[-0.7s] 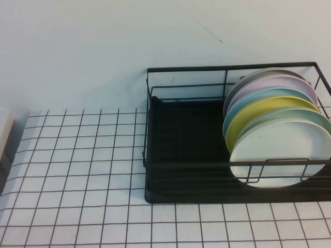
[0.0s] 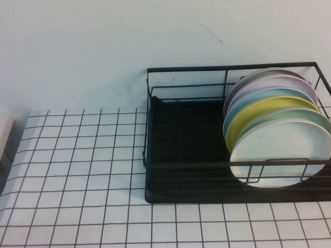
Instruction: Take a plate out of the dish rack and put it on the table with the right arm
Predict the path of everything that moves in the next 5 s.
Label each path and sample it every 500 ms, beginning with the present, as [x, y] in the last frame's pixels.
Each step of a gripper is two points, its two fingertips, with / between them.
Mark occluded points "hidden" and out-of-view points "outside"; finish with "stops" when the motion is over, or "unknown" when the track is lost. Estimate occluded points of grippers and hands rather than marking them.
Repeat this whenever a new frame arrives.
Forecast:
white plate: [281, 153] [281, 153] [281, 153] [281, 153] [281, 153] [281, 153] [281, 153] [280, 152] [278, 151] [277, 150] [273, 180]
robot's right gripper: outside outside outside outside outside [323, 141]/outside [303, 128]/[310, 104] [300, 130]/[306, 106] [295, 107]/[296, 104] [292, 110]/[293, 107] [320, 67]/[323, 63]

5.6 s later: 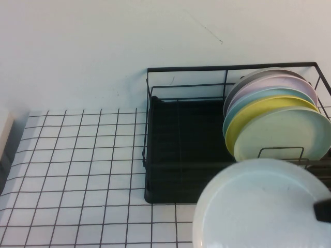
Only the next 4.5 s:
white plate: [266, 226] [261, 243] [240, 247] stops
robot's right gripper: [314, 198]/[316, 197] [294, 219]/[298, 217] [297, 212]/[306, 207] outside outside outside outside stops

